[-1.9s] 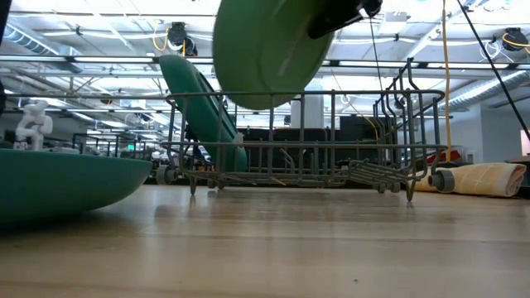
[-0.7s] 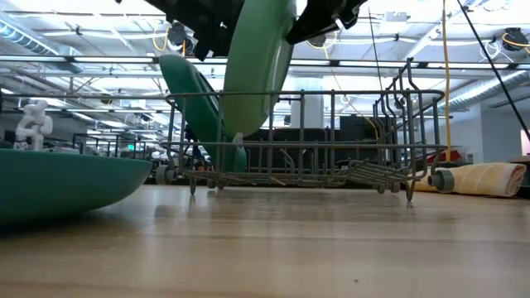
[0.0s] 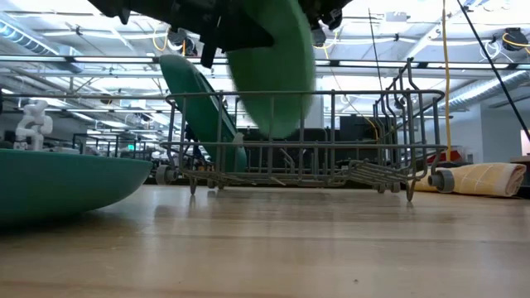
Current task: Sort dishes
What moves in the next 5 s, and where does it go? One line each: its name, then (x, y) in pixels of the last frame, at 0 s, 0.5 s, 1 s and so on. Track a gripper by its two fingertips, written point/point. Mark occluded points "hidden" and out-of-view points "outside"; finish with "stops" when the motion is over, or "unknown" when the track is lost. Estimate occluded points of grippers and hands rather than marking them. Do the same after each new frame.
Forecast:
light green plate: (271, 61) (279, 58) (260, 65) (236, 78) (234, 83) (232, 87) (228, 92) (218, 95) (207, 99) stops
robot's left gripper: (273, 40)/(274, 40) (273, 43)/(274, 41) (256, 41)/(257, 39) (250, 33)/(251, 32) (242, 41)/(243, 40) (222, 34)/(223, 33) (207, 6)/(208, 5) outside (208, 28)/(208, 27) (221, 15)/(222, 15) outside
robot's right gripper: (269, 34)/(272, 35) (267, 34)/(270, 35) (257, 46)/(260, 47) (252, 51)/(255, 52) (256, 62)/(259, 63) (256, 67)/(258, 67) (243, 46)/(246, 47) (240, 71)/(242, 72) (235, 32)/(237, 33) (233, 18)/(235, 20) (235, 24)/(240, 27)

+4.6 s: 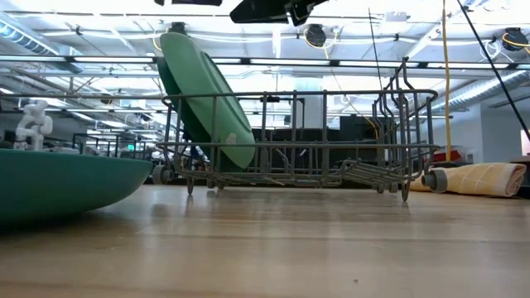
teal plate: (54, 184) (54, 184) (54, 184) (54, 184) (54, 184) (46, 156) (60, 162) (147, 28) (235, 4) (287, 27) (283, 70)
robot's left gripper: (222, 1)/(223, 1) outside (58, 17)/(46, 5) outside outside outside outside outside outside outside (289, 20)/(289, 20)
robot's right gripper: (233, 18)/(236, 20) (235, 26)/(240, 29) (237, 31)/(241, 33) (237, 31)/(241, 33) (237, 32)/(242, 34) (237, 32)/(242, 34) (237, 30)/(241, 32) outside outside outside outside

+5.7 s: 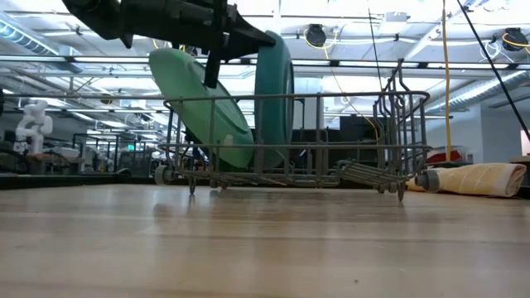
teal plate: (274, 100) (270, 106) (270, 99) (270, 93) (266, 91) (257, 102) (256, 96) (256, 95) (256, 98) (257, 100) (259, 96)
robot's left gripper: (274, 45)/(274, 45) (272, 50)/(276, 40) (278, 33)/(282, 16) (273, 21)/(277, 5) (269, 21)/(273, 6) (253, 41)/(262, 23) (250, 32)/(258, 15) (256, 22)/(259, 10) (251, 41)/(256, 28) (254, 39)/(259, 20) (259, 27)/(260, 11)
robot's right gripper: outside (325, 1)/(328, 2) (324, 3)/(327, 5) (303, 65)/(307, 62) (283, 82)/(287, 80) (281, 82)/(286, 80) (278, 79)/(283, 78) (277, 77)/(282, 76) (272, 74)/(277, 73) stops

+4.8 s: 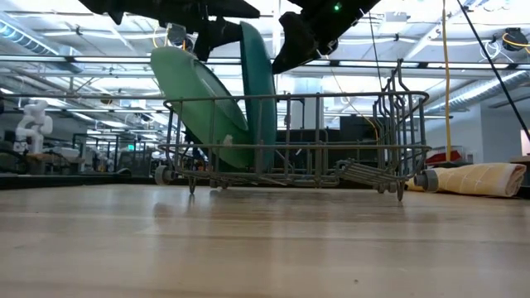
teal plate: (258, 97) (261, 94) (263, 91) (266, 92) (270, 95) (273, 99) (270, 102) (267, 105) stops
robot's left gripper: (257, 33)/(259, 15) (265, 28)/(264, 14) (267, 28)/(266, 20) (265, 32)/(265, 31) (263, 29)/(263, 29) (269, 51)/(269, 51) (272, 49)/(273, 45) (272, 55)/(274, 39) (270, 62)/(274, 44) (272, 52)/(278, 37) (269, 49)/(276, 36)
robot's right gripper: (271, 72)/(276, 72) (271, 72)/(276, 72) (271, 73)/(275, 73) (276, 77)/(280, 77) (278, 76)/(282, 75) (284, 82)/(288, 81) stops

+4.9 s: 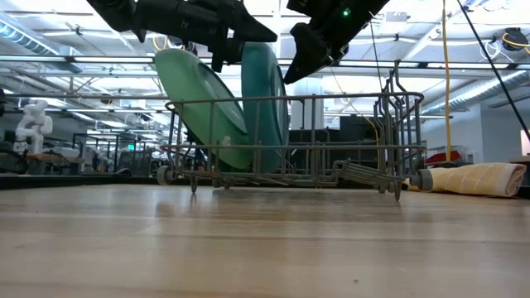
teal plate: (264, 108) (262, 107) (260, 107) (257, 108) (252, 112) (246, 117) (243, 119) stops
robot's left gripper: (271, 50)/(277, 37) (263, 46)/(271, 36) (261, 59)/(270, 45) (260, 47)/(274, 34) (249, 47)/(266, 43) (244, 32)/(262, 33) outside (216, 11)/(218, 8) (170, 26)/(169, 26) (149, 15)/(149, 15) outside
robot's right gripper: (285, 82)/(290, 81) (285, 83)/(290, 81) (285, 83)/(290, 81) (285, 83)/(290, 82) (285, 83)/(290, 82) (285, 83)/(290, 82) (286, 86)/(291, 85) (273, 59)/(276, 61) (311, 5)/(312, 14) outside/(497, 9) outside

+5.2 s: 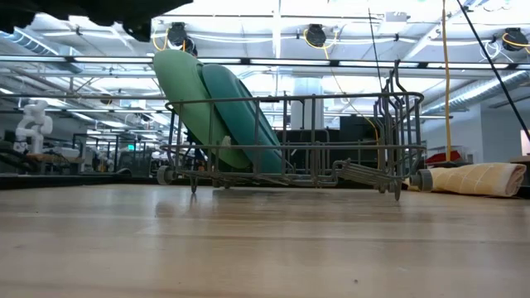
robot's right gripper: outside outside outside outside outside outside outside (502, 69)/(505, 76) outside outside outside

